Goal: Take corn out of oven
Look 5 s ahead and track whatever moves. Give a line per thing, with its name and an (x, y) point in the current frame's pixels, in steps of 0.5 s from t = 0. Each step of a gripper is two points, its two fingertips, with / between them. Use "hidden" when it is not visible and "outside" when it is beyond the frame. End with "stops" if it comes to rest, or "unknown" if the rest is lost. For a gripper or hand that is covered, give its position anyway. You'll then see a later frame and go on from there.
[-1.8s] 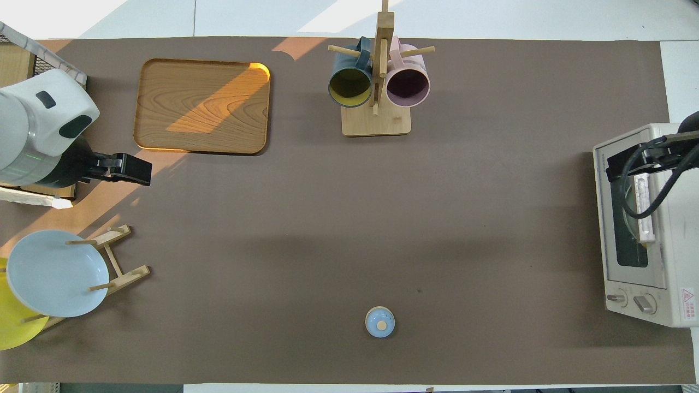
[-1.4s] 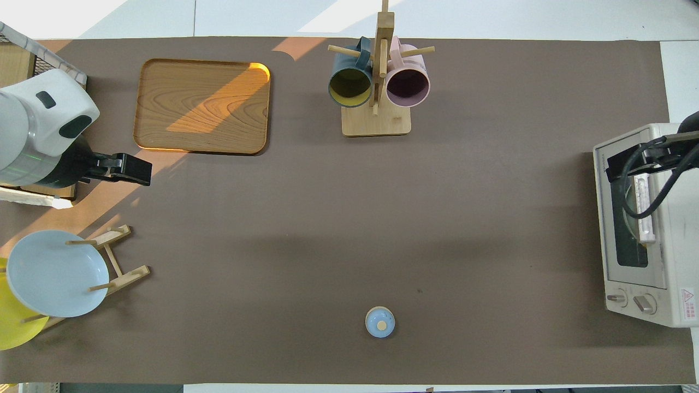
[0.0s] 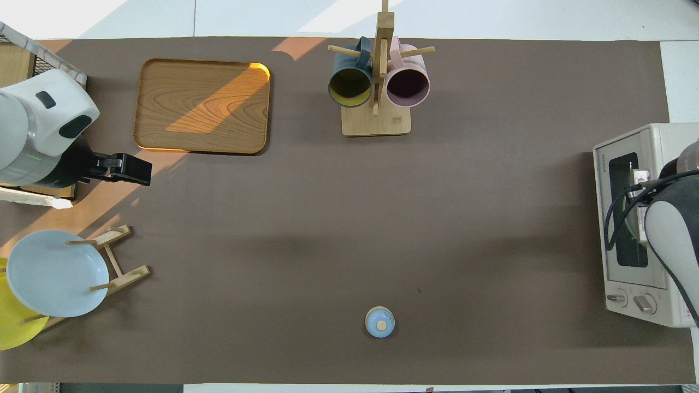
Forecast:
toaster oven door: (630, 207) (630, 207) (623, 207) (589, 211) (572, 213) stops
pale green plate: hidden hidden hidden hidden hidden (652, 213) hidden hidden hidden hidden (461, 209)
yellow corn cob: hidden hidden hidden hidden hidden (648, 205) hidden hidden hidden hidden (474, 214)
robot's right gripper: (643, 200)/(643, 200) (644, 207)/(644, 207) (630, 206)/(629, 206) (559, 208)/(558, 208) (530, 207)/(529, 207) (517, 207)/(516, 207) (538, 195)/(530, 195) (590, 207)/(554, 204) (587, 212)/(574, 212) (551, 207)/(549, 207) (463, 214)/(462, 214)

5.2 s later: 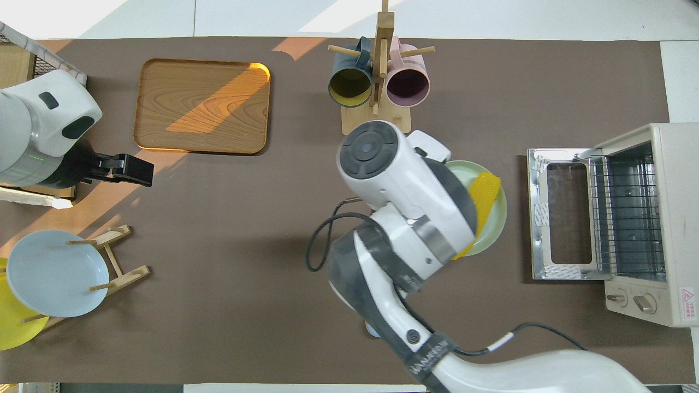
toaster oven door: (568, 214) (568, 214) (568, 214) (568, 214) (568, 214) (568, 214) (569, 214) (582, 211) (630, 207) stops
pale green plate: (461, 209) (399, 215) (393, 215) stops
yellow corn cob: (474, 214) (410, 221) hidden (403, 221) (403, 221) (403, 221) (403, 221) (403, 221) (397, 217) (360, 198) (323, 179)
robot's left gripper: (145, 178)/(88, 177) (144, 177)/(87, 176) (150, 170)/(94, 168) (220, 179)/(167, 168) (343, 202)/(300, 186) (405, 225)/(367, 207) (427, 228)/(390, 211) (425, 233)/(389, 218) (419, 229)/(386, 215) (410, 222)/(388, 214) (377, 199)/(353, 192)
robot's right gripper: (416, 214)/(415, 214) (359, 214)/(358, 214) (376, 204)/(354, 203) (462, 177)/(456, 177) (497, 196)/(496, 196) (513, 208)/(513, 208) (526, 209)/(526, 209) (552, 204)/(551, 205) (647, 203)/(619, 207) (648, 189)/(609, 193) (572, 194)/(571, 194)

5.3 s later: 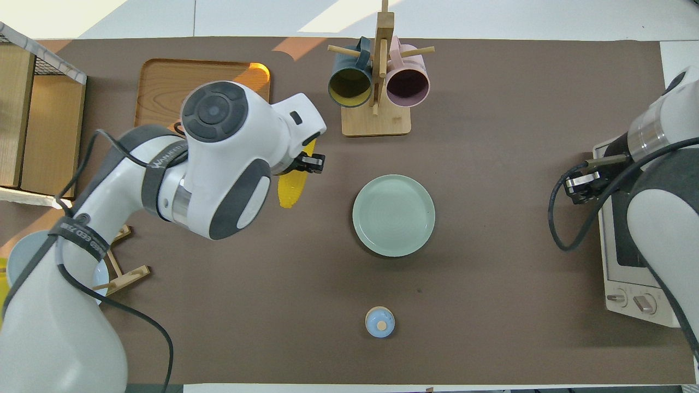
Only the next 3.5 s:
yellow corn cob: (298, 166) (220, 122) (200, 100) (198, 96) (197, 99) stops
robot's left gripper: (308, 164)/(283, 160) (217, 118)/(192, 120) (212, 93)/(191, 96) (208, 95)/(187, 99) (209, 90)/(173, 98) (171, 87)/(126, 95) (127, 130)/(71, 137) (138, 187)/(81, 193)
robot's right gripper: (577, 196)/(576, 197) (592, 193)/(560, 197) (611, 189)/(553, 196) (623, 189)/(564, 195) stops

